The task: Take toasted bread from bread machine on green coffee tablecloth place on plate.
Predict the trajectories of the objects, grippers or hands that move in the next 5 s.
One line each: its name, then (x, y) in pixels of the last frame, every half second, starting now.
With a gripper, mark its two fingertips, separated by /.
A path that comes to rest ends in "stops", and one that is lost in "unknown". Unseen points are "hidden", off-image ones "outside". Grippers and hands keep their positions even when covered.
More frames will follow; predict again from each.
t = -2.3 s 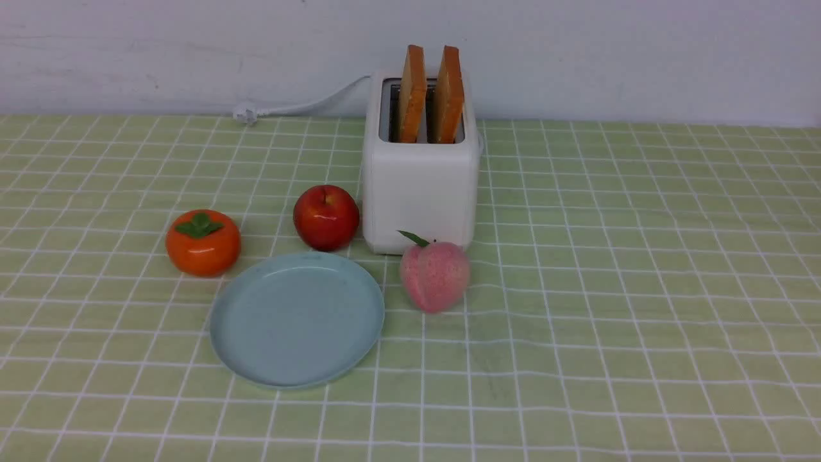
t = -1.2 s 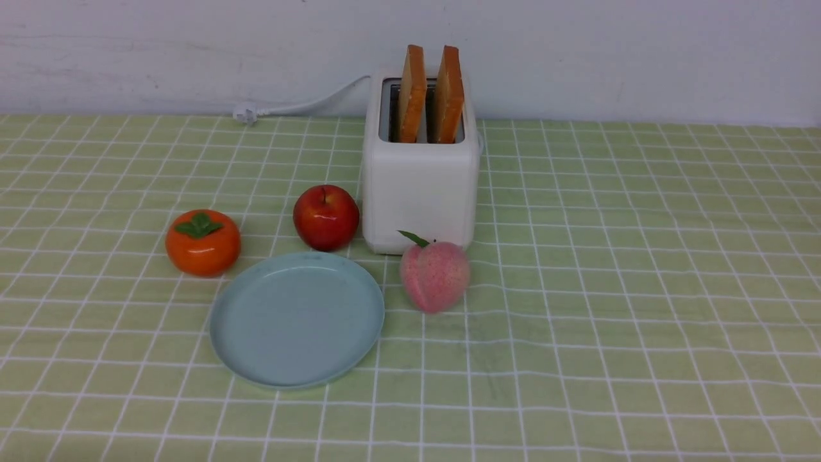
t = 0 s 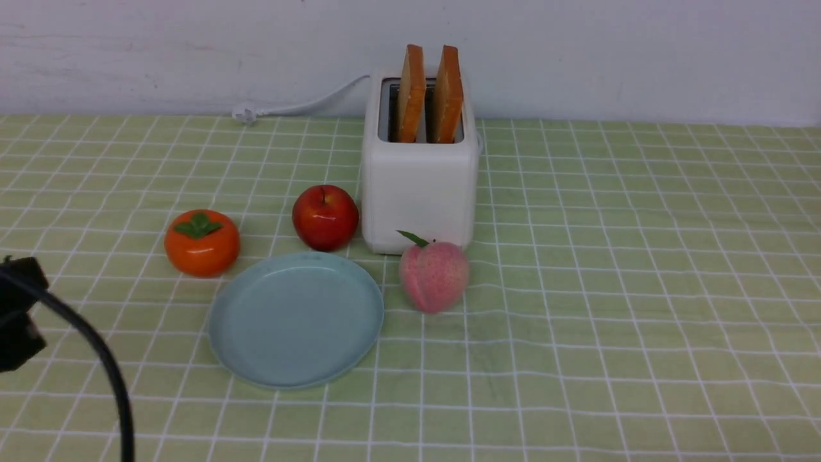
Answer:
toasted bread slice: (412, 101) (412, 101) (412, 101) (412, 101) (412, 101) (412, 101) (442, 25) (397, 115) (331, 251) (322, 290) (320, 297)
robot's left gripper: (42, 272)/(42, 272) (314, 157)/(319, 158) (402, 123)/(449, 128) (390, 90)/(428, 93) (411, 87)/(447, 94) (407, 87)/(417, 89) outside (320, 137)/(331, 134) (303, 234)/(312, 231) (297, 262)/(307, 258) (274, 269)/(316, 257)
robot's right gripper: outside outside outside outside outside outside outside outside outside (793, 412)/(794, 411) (757, 445)/(759, 444)

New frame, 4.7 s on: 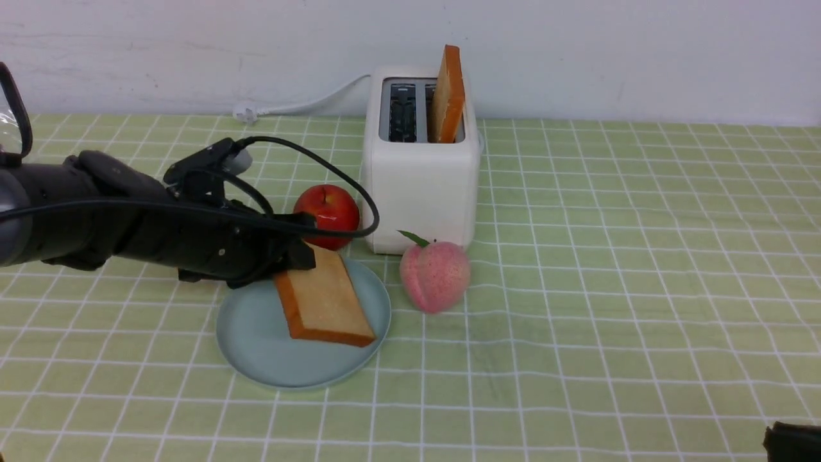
toasted bread slice: (323, 295) (318, 299) (301, 322) stops
toasted bread slice: (448, 101) (448, 101) (448, 101) (448, 101) (448, 101) (448, 101) (403, 151) (348, 214) (296, 260) (280, 278) (305, 292)
robot's left gripper: (289, 266)/(311, 259) (253, 260)/(300, 250) (189, 212)/(189, 212) (61, 342)/(61, 342) (45, 395)/(45, 395) (46, 395)/(46, 395) (47, 397)/(47, 397) (56, 414)/(57, 414) outside stops
robot's right gripper: (768, 447)/(769, 446) (751, 444)/(752, 443) (715, 390)/(717, 389) (541, 212)/(543, 212) (435, 85)/(480, 80) (437, 94)/(462, 92) (445, 79)/(456, 79) (427, 36)/(441, 32) (273, 239)/(284, 238) (282, 246)/(293, 246) (331, 248)/(372, 244)

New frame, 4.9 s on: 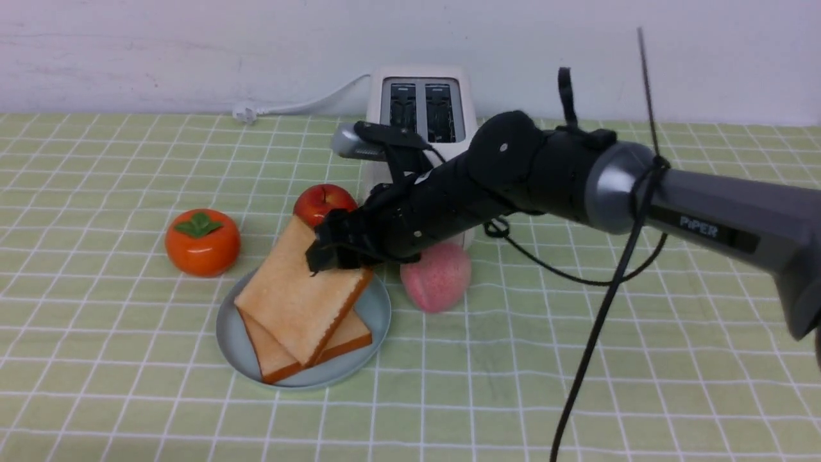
robot's right gripper: (308, 260)/(348, 257) (457, 214)/(472, 210) (655, 319)/(659, 318) (714, 364)/(719, 361) outside outside stops

